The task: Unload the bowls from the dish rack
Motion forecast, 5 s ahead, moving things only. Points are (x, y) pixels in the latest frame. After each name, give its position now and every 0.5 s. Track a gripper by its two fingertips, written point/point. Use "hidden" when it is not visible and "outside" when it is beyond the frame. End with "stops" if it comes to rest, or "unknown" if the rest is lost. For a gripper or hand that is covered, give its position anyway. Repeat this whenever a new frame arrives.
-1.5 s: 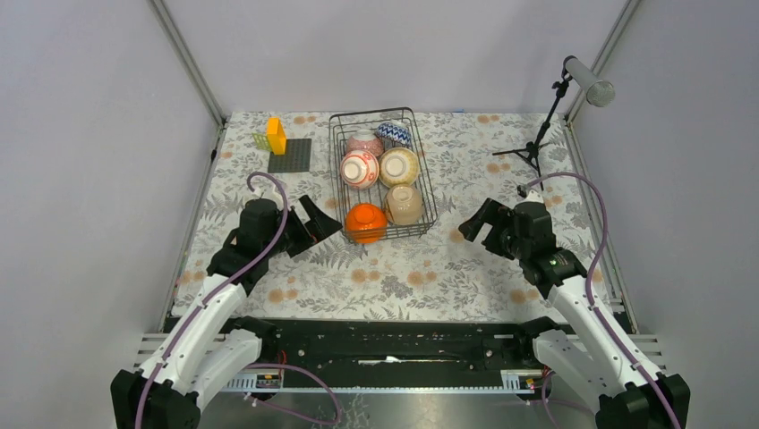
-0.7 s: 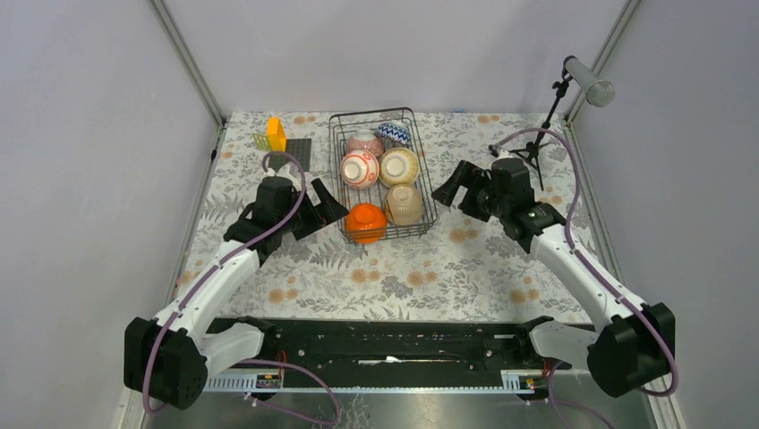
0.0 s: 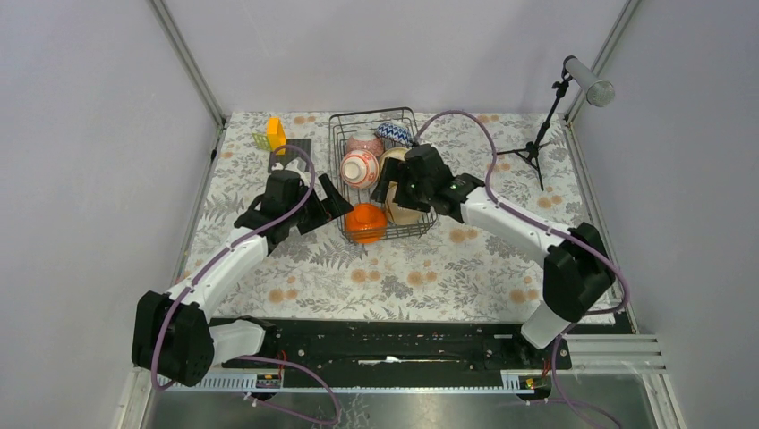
robot's left gripper: (326, 220)/(352, 207) (327, 215)/(352, 203) (328, 218)/(349, 210) (329, 222)/(350, 213) (328, 225)/(350, 216) (322, 214)/(345, 205) (314, 214)/(339, 205) (308, 217)/(334, 208) (305, 224)/(331, 214) stops
robot's right gripper: (374, 196)/(403, 202) (369, 209)/(398, 216) (364, 215)/(392, 223) (361, 210)/(387, 221) (361, 209)/(387, 217) (352, 174)/(382, 173) (349, 158)/(377, 155) (353, 167)/(379, 158) stops

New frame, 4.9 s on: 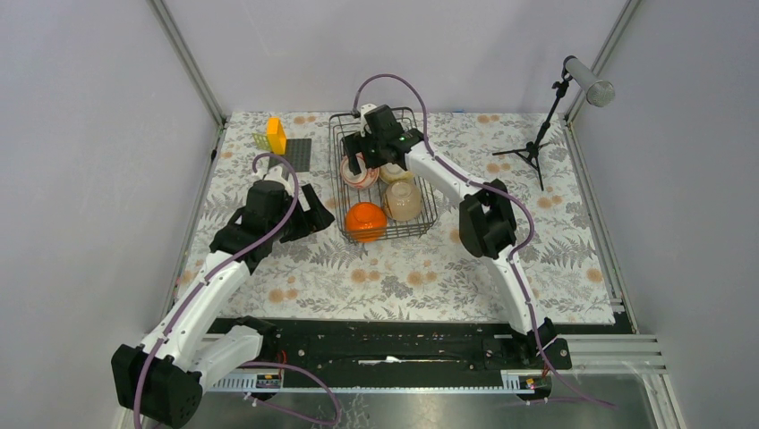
white bowl with red pattern: (359, 171) (358, 172) (357, 173) (356, 174) (352, 178) (353, 185) (353, 186) (354, 185) (357, 187) (354, 185) (389, 171)
robot's right gripper: (351, 170)/(375, 159) (352, 170)/(374, 161) (353, 174)/(375, 167) (346, 188)/(369, 181) (344, 193)/(363, 186) (345, 193)/(356, 189) (345, 188)/(356, 183) (340, 198)/(349, 192) (343, 194)/(343, 194) (339, 190)/(339, 190) (369, 169)/(369, 169)

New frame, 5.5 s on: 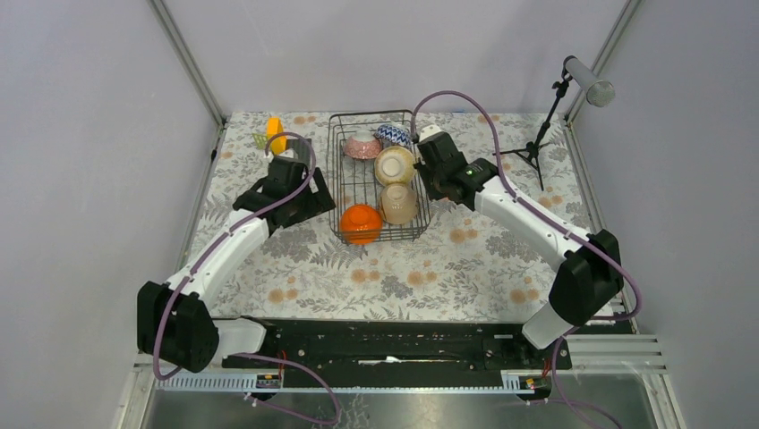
wire dish rack: (377, 178) (377, 178) (377, 178) (377, 178) (377, 178) (377, 180) (377, 185) (378, 193) stops
pink bowl: (362, 146) (362, 146) (362, 146) (362, 146) (362, 146) (361, 148) (357, 154) (356, 164) stops
cream bowl with yellow pattern: (395, 166) (395, 166) (395, 166) (395, 166) (395, 166) (394, 168) (393, 174) (393, 181) stops
beige bowl: (398, 204) (398, 204) (398, 204) (398, 204) (398, 204) (399, 206) (400, 210) (401, 218) stops
orange bowl: (361, 224) (361, 224) (361, 224) (361, 224) (361, 224) (361, 227) (363, 234) (364, 244) stops
robot's left gripper: (303, 216)/(333, 204) (312, 191)/(339, 180) (306, 191)/(335, 178) (308, 190)/(335, 178) (315, 185)/(336, 177) (327, 183)/(327, 183) (328, 194)/(328, 194) (330, 206)/(330, 206) (329, 208)/(337, 208) (332, 209)/(352, 209) (334, 207)/(354, 206)
robot's right gripper: (435, 186)/(435, 186) (475, 195)/(475, 195) (488, 205)/(488, 205) (472, 197)/(488, 196) (450, 175)/(479, 176) (436, 158)/(467, 160) (407, 159)/(436, 155) (393, 160)/(415, 143) (384, 161)/(398, 136) stops

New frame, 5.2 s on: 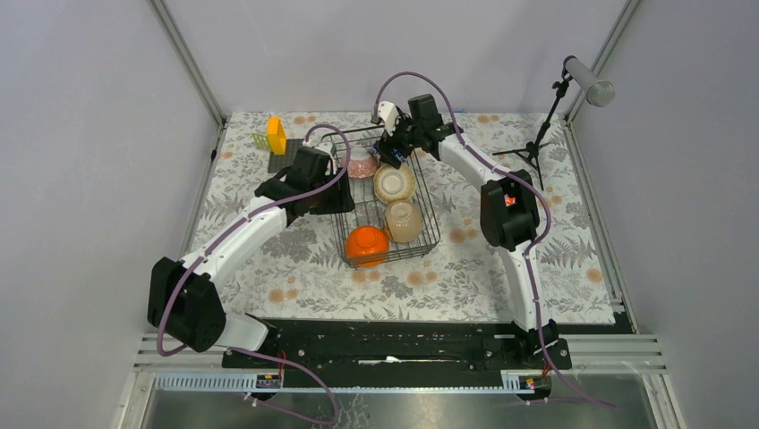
blue patterned bowl with red interior: (389, 150) (389, 149) (389, 148) (394, 136) (398, 140) (387, 143) (374, 145) (371, 140) (368, 139) (361, 146) (313, 166)
robot's left gripper: (334, 207)/(354, 205) (335, 209)/(353, 206) (336, 208)/(353, 206) (334, 207)/(351, 204) (332, 207)/(350, 204) (334, 207)/(354, 203) (337, 189)/(358, 181) (338, 165)/(359, 153) (353, 155)/(360, 151) (352, 155)/(352, 155) (295, 174)/(295, 173)
robot's right gripper: (381, 160)/(392, 137) (382, 156)/(392, 137) (382, 154)/(393, 135) (380, 139)/(394, 119) (385, 145)/(402, 128) (380, 137)/(400, 125) (372, 140)/(390, 137) (377, 125)/(389, 131) (374, 125)/(383, 135) (380, 129)/(394, 139) (398, 117)/(422, 127)

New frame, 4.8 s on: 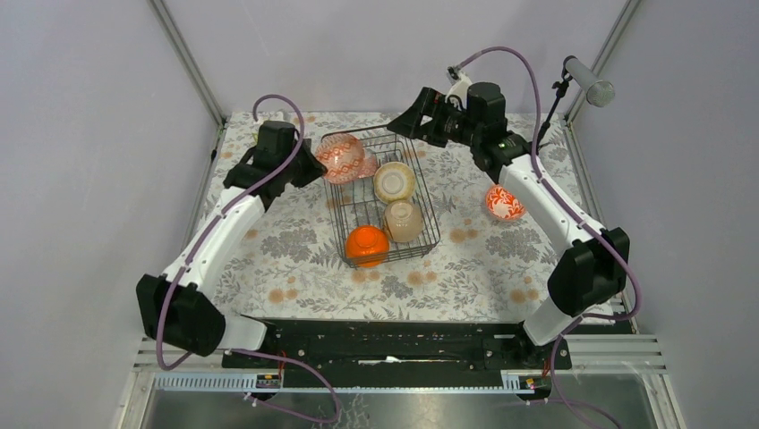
blue patterned bowl with red interior: (340, 158) (280, 176) (279, 203) (286, 209) stops
robot's left gripper: (324, 169)/(324, 169) (265, 196)/(266, 195) (267, 223)/(267, 223) (276, 232)/(277, 231) (274, 234)/(283, 221) (280, 221)/(299, 198) (303, 218)/(327, 200) (311, 214)/(334, 199) (311, 216)/(335, 202) stops
robot's right gripper: (389, 125)/(411, 132) (411, 123)/(438, 138) (430, 148)/(460, 159) (420, 158)/(448, 163) (403, 160)/(428, 162) (370, 164)/(391, 145) (369, 178)/(375, 148) (356, 183)/(357, 152) (357, 179)/(357, 148) stops

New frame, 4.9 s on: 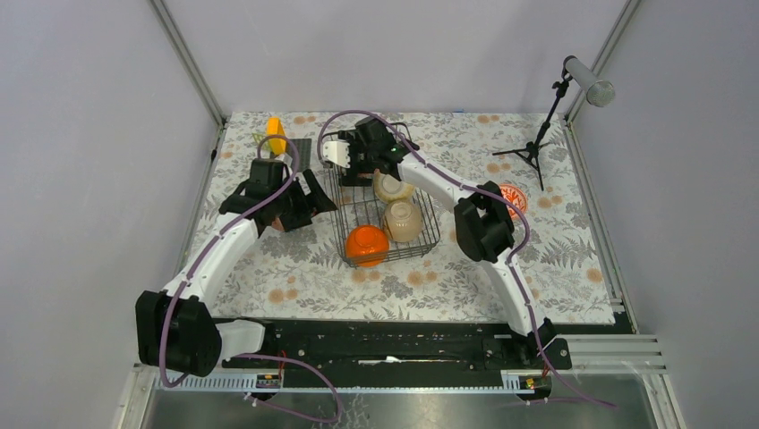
cream bowl with yellow pattern: (394, 182) (394, 182) (394, 184) (396, 187) (401, 198) (401, 198) (401, 197) (399, 193) stops
beige bowl: (403, 220) (403, 220) (403, 222) (403, 224) (404, 237) (404, 237) (404, 236) (403, 231) stops
robot's left gripper: (311, 221)/(335, 207) (319, 219)/(340, 207) (337, 218)/(338, 218) (337, 220)/(337, 220) (336, 228)/(339, 227) (331, 226)/(349, 222) (325, 225)/(344, 218) stops
robot's right gripper: (353, 177)/(353, 147) (359, 178)/(360, 146) (368, 179)/(371, 148) (367, 179)/(369, 147) (370, 188)/(370, 157) (371, 189)/(372, 158) (371, 186)/(371, 156) (371, 181)/(371, 162) (371, 179)/(372, 162) (371, 171)/(378, 145) (364, 144)/(387, 133)

